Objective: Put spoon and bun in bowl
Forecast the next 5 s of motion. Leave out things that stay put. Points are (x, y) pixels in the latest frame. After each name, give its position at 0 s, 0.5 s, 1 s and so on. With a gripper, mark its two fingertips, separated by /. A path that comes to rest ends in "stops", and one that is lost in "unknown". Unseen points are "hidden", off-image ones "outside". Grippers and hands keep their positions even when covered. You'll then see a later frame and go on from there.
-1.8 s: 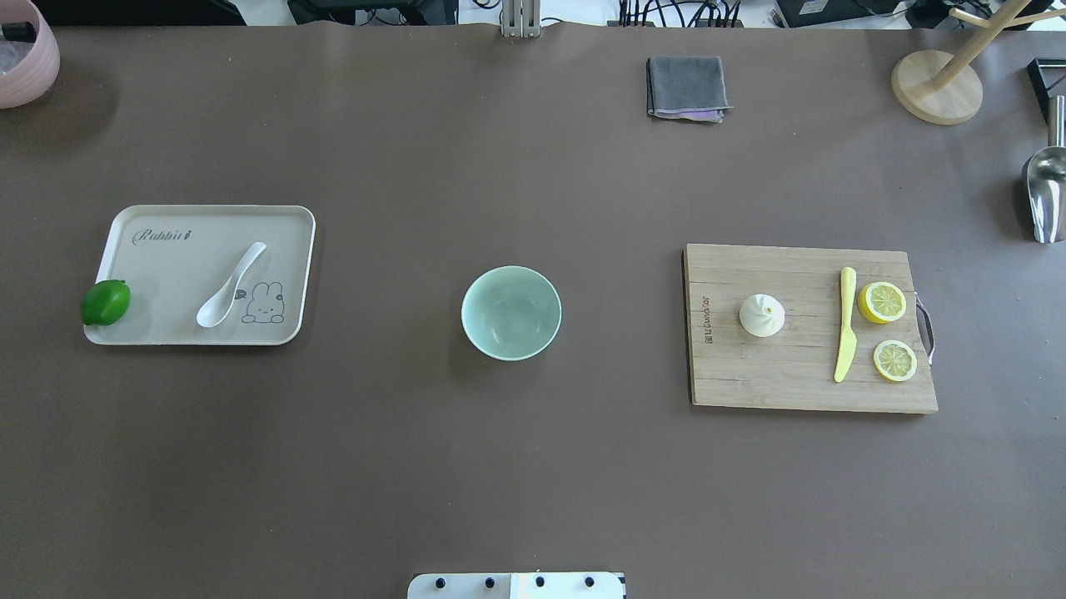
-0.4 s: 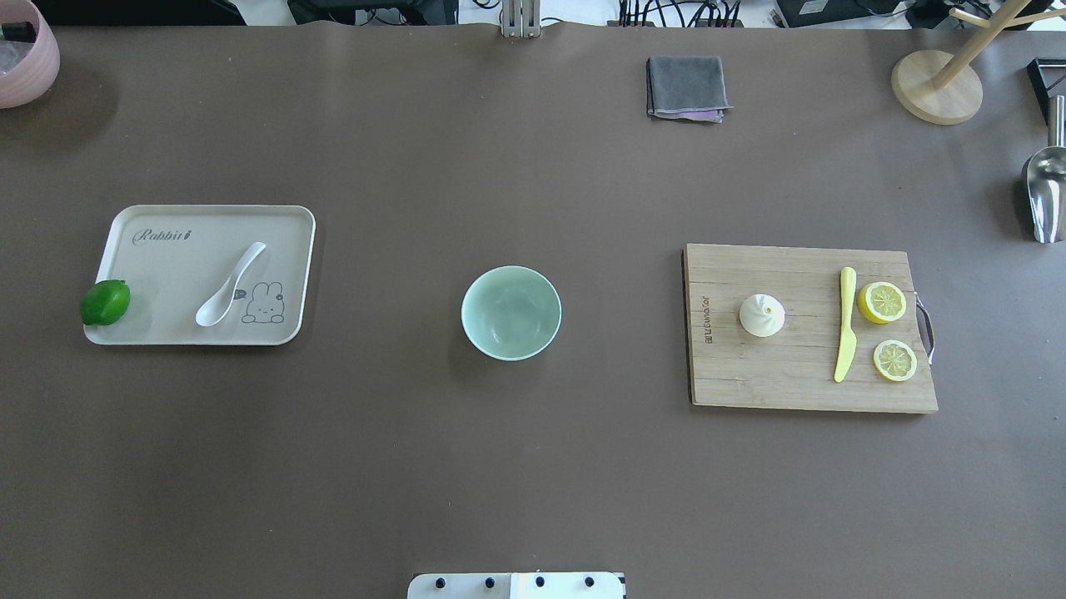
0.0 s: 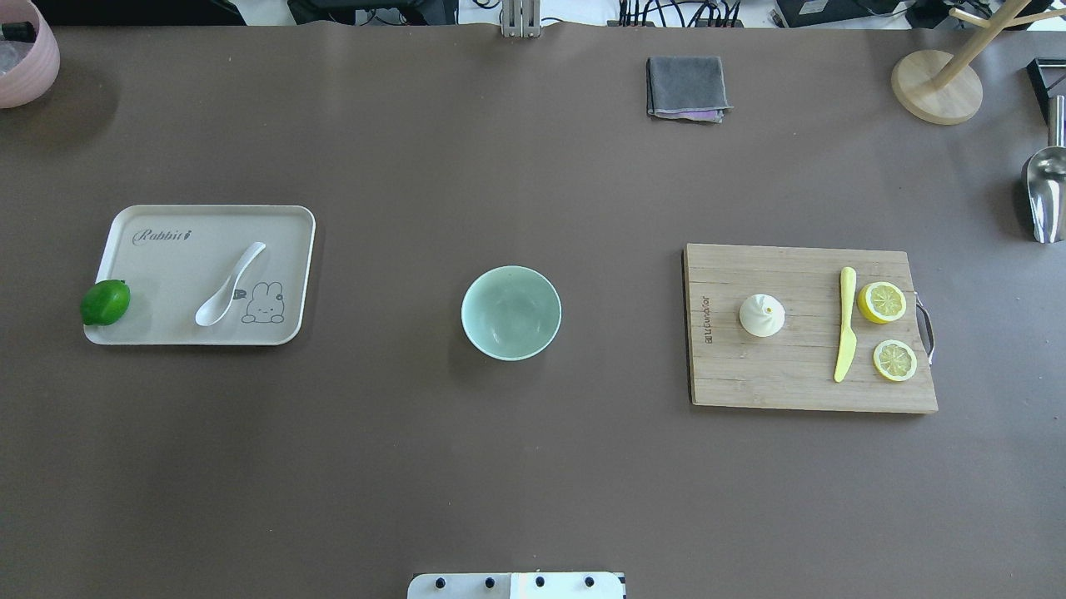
robot's left gripper: outside outside outside outside outside outside (35, 184)/(89, 205) (159, 225)/(210, 245) (210, 247)/(261, 264) (219, 247)/(268, 264) (224, 251)/(266, 266)
robot's right gripper: outside outside outside outside outside outside outside (1026, 207)/outside (974, 231)/(1032, 222) (928, 252)/(986, 242) (910, 263)/(966, 253)

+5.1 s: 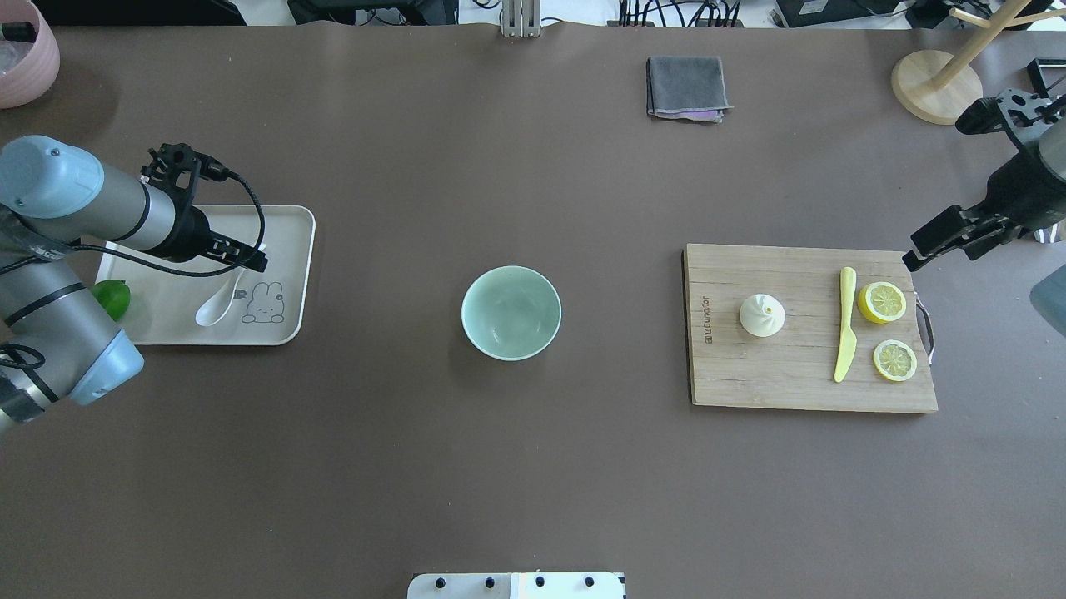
white ceramic spoon: (228, 288) (229, 290) (230, 292) (246, 280) (266, 263) (285, 247) (310, 234) (342, 234) (407, 255) (483, 296) (508, 305)
white steamed bun: (761, 314) (761, 314) (761, 314) (761, 314) (761, 314) (761, 314) (761, 316) (760, 308) (756, 288) (733, 272) (726, 271)
robot's left gripper: (225, 252)/(265, 266) (239, 259)/(255, 264) (245, 262)/(255, 265) (255, 254)/(265, 257) (274, 228)/(284, 231) (299, 212)/(310, 214) (326, 198)/(337, 199) (342, 193)/(353, 193) (412, 219)/(423, 219) (484, 257)/(496, 256) (510, 271)/(522, 270)
robot's right gripper: (908, 265)/(964, 254) (901, 267)/(957, 256) (874, 261)/(932, 253) (810, 263)/(873, 258) (746, 286)/(807, 281) (734, 299)/(785, 297) (743, 308)/(784, 306) (755, 305)/(764, 305) (758, 278)/(767, 278) (734, 261)/(741, 262) (727, 261)/(734, 262)

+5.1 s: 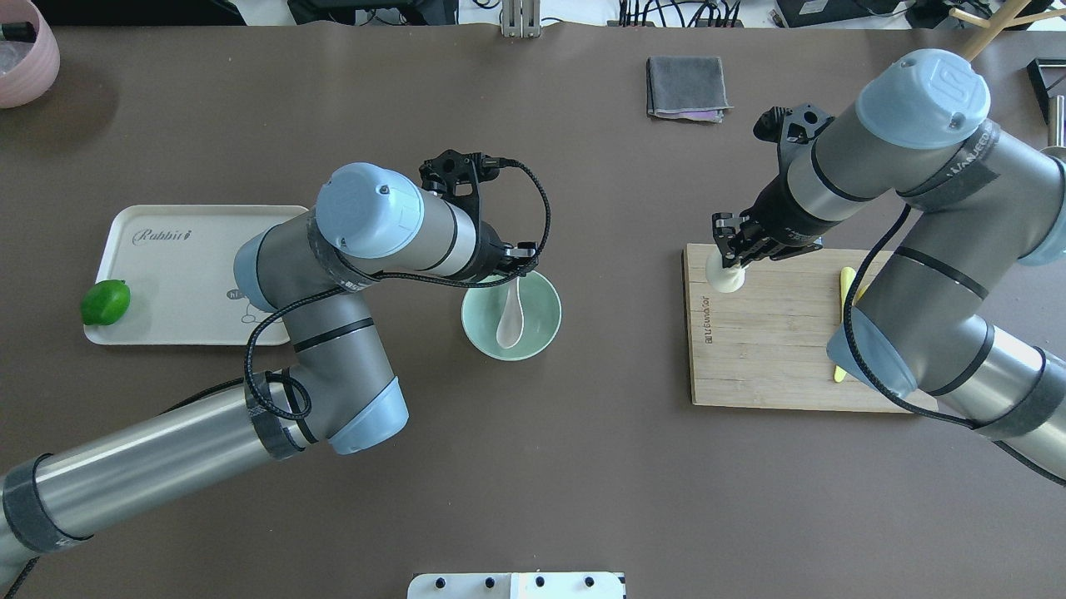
white steamed bun: (725, 271) (694, 270) (631, 278) (574, 278) (534, 276) (528, 300) (522, 324) (518, 338) stops
robot's left gripper: (512, 271)/(523, 270) (494, 269)/(536, 267) (408, 218)/(465, 221) (309, 186)/(364, 205) (247, 175)/(303, 195) (237, 177)/(293, 198) (238, 180)/(294, 200) (245, 202)/(298, 222) (154, 152)/(212, 179) outside/(24, 139) outside
robot's right gripper: (725, 262)/(732, 262) (696, 259)/(703, 260) (630, 266)/(637, 267) (577, 267)/(584, 268) (530, 265)/(537, 265) (509, 274)/(519, 275) (487, 273)/(547, 280) (578, 250)/(649, 249) (793, 208)/(860, 187) (959, 203)/(1022, 180) outside

